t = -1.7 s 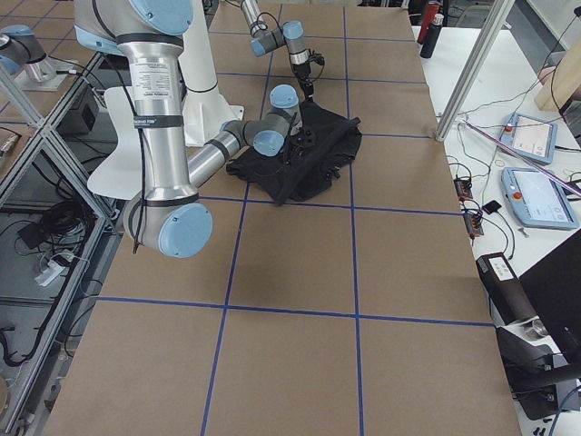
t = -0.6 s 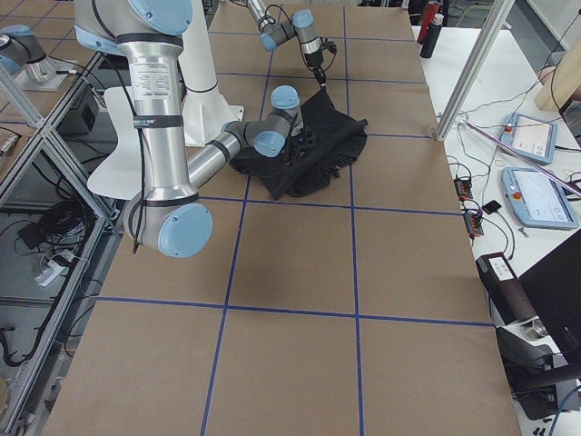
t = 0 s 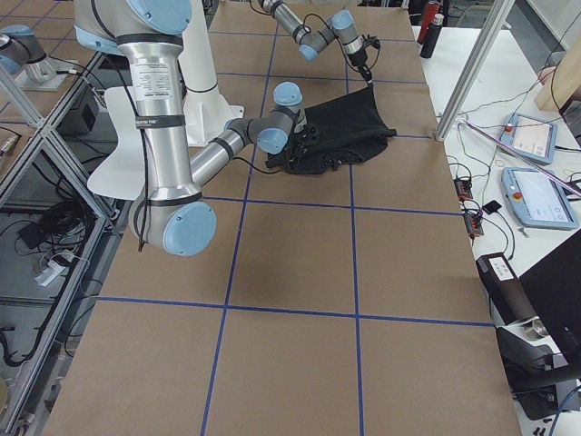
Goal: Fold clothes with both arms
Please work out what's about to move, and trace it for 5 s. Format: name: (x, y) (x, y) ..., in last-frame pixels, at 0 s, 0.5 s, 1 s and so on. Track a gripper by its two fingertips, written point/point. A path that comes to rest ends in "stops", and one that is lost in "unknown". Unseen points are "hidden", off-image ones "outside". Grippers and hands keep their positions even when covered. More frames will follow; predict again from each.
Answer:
robot's left gripper: (373, 87)/(373, 88) (397, 93)/(397, 93) (391, 86)/(395, 90) (373, 77)/(375, 80) (367, 74)/(369, 78) stops
robot's right gripper: (310, 146)/(294, 161) (313, 141)/(297, 156) (318, 127)/(303, 143) (299, 121)/(294, 139) (283, 128)/(289, 140) (281, 136)/(287, 141) (278, 139)/(284, 143) (276, 143)/(280, 146) (275, 143)/(279, 146) (276, 145)/(276, 145) (283, 146)/(283, 146)

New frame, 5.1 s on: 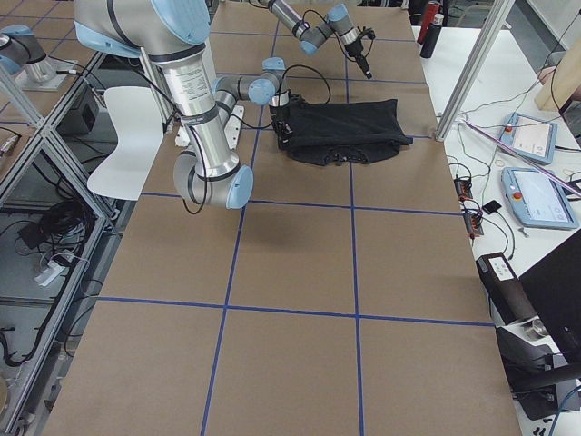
robot's right gripper: (284, 146)/(284, 146) (278, 155)/(279, 155) (273, 157)/(273, 157) (270, 152)/(272, 157) (280, 144)/(279, 153) (287, 143)/(283, 153) (288, 150)/(280, 161) (288, 151)/(279, 161) stops

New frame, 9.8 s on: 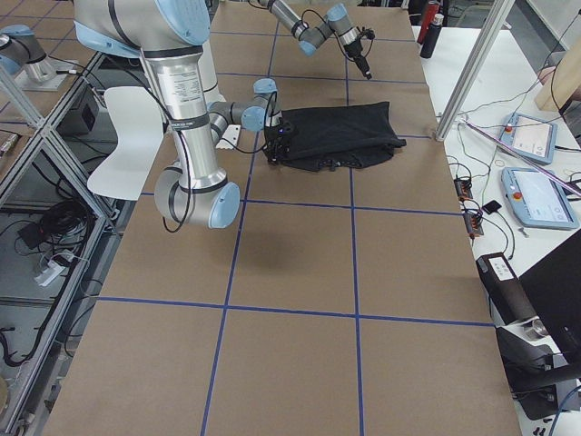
black garment: (333, 136) (333, 136) (333, 136) (331, 138) (330, 138) (327, 140) (324, 141) (323, 142) stops
robot's left gripper: (365, 76)/(368, 78) (365, 76)/(368, 79) (365, 76)/(368, 79) (365, 76)/(368, 79) (364, 75)/(368, 77) (337, 87)/(343, 85) (291, 102)/(298, 101) (273, 106)/(279, 107) (261, 109)/(267, 111) (253, 111)/(258, 114) (255, 113)/(256, 114)
robot's right gripper: (285, 157)/(276, 164) (283, 159)/(275, 165) (283, 160)/(276, 165) (280, 162)/(279, 163) (280, 157)/(280, 158) (275, 154)/(274, 154) (269, 155)/(269, 155) (265, 155)/(265, 156) stops

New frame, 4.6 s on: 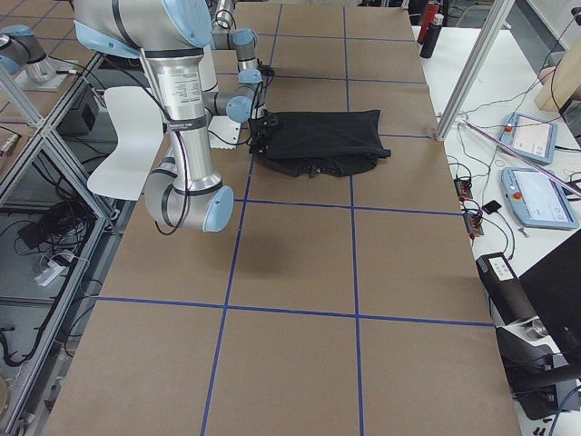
black garment: (320, 143) (318, 142) (316, 142) (315, 141) (320, 140) (328, 140) (336, 140) (341, 138) stops
robot's left gripper: (253, 112)/(258, 114) (255, 112)/(256, 112) (254, 104)/(254, 104) (252, 91)/(253, 91) (284, 84)/(284, 84) (321, 80)/(321, 80) (343, 85)/(343, 85) (358, 90)/(358, 90) (377, 88)/(381, 89) (378, 75)/(387, 76) (370, 54)/(372, 59)
robot's right gripper: (263, 155)/(263, 156) (263, 156)/(263, 156) (263, 156)/(262, 157) (257, 150)/(256, 150) (285, 136)/(284, 137) (318, 138)/(317, 138) (345, 145)/(344, 146) (357, 151)/(356, 151) (386, 146)/(379, 154) (395, 137)/(385, 153) (394, 157)/(388, 175)

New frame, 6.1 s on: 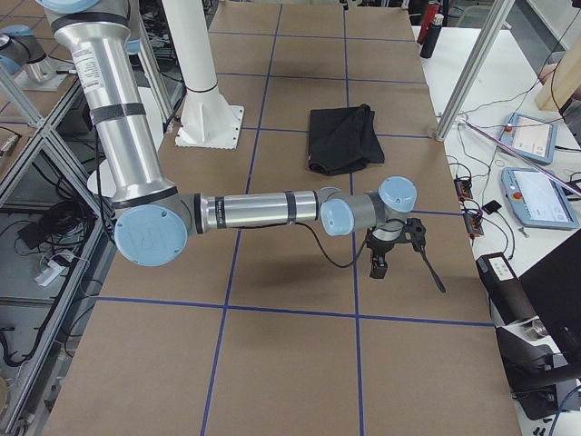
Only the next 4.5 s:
robot's left gripper: (352, 2)/(345, 11) outside/(333, 3) outside/(327, 1) outside/(327, 1) outside outside/(327, 0) outside/(325, 1) outside/(324, 2) outside/(324, 2) outside
robot's right gripper: (370, 246)/(374, 273) (346, 265)/(351, 293) (327, 264)/(332, 292) (326, 260)/(332, 289) (329, 252)/(335, 281) (321, 252)/(325, 281) stops

